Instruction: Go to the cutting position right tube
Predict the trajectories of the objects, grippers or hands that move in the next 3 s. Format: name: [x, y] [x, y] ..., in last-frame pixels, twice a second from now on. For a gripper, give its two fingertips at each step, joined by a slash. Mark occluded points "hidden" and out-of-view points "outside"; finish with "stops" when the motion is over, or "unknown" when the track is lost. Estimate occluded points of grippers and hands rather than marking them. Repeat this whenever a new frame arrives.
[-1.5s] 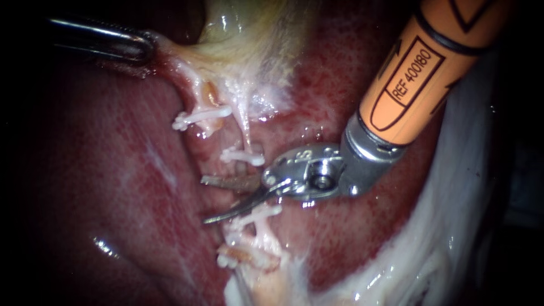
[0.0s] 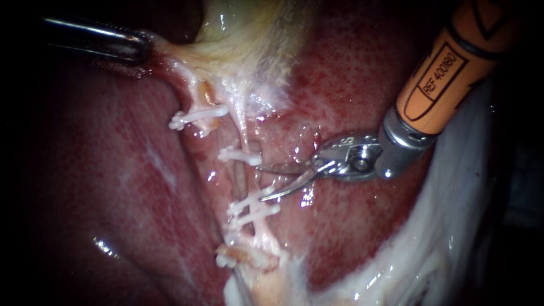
thin tube with white clips: [252, 179] [246, 179] [240, 179] [246, 179] [244, 179] [239, 178] [235, 181]
right gripper: [254, 167]/[260, 200] [232, 173]/[239, 206] [209, 178]/[218, 212] [211, 183]/[224, 212] [209, 183]/[220, 209] [188, 176]/[198, 202] [180, 180]/[191, 208]

